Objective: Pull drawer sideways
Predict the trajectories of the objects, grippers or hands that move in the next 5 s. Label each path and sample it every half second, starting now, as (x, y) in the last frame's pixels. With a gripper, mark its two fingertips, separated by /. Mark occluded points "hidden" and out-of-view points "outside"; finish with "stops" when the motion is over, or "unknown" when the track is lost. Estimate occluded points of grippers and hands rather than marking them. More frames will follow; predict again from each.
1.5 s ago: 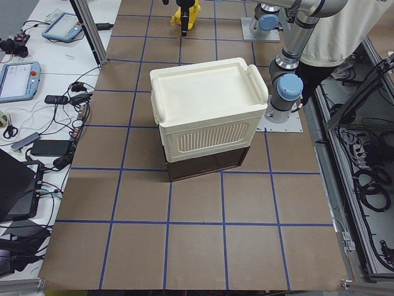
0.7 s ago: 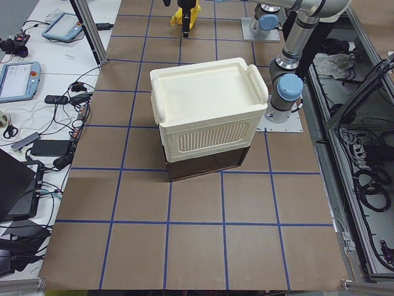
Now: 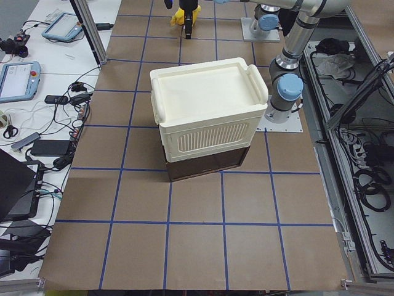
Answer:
robot gripper: (188, 39)/(188, 36) (189, 50)/(189, 47) (189, 61)/(189, 58) (189, 71)/(189, 68) (189, 78)/(188, 75) (188, 86)/(187, 83) (187, 92)/(186, 89) (186, 95)/(185, 92) (185, 98)/(184, 95) stops

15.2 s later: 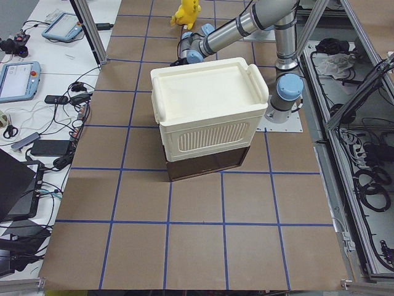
robot gripper: (189, 90)/(188, 88) (189, 90)/(188, 88) (189, 90)/(188, 88) (189, 89)/(188, 88) (189, 89)/(188, 87) (189, 89)/(188, 87) (189, 89)/(188, 86) (189, 89)/(188, 86) (188, 87)/(187, 84) (186, 82)/(185, 79) (184, 77)/(183, 74)

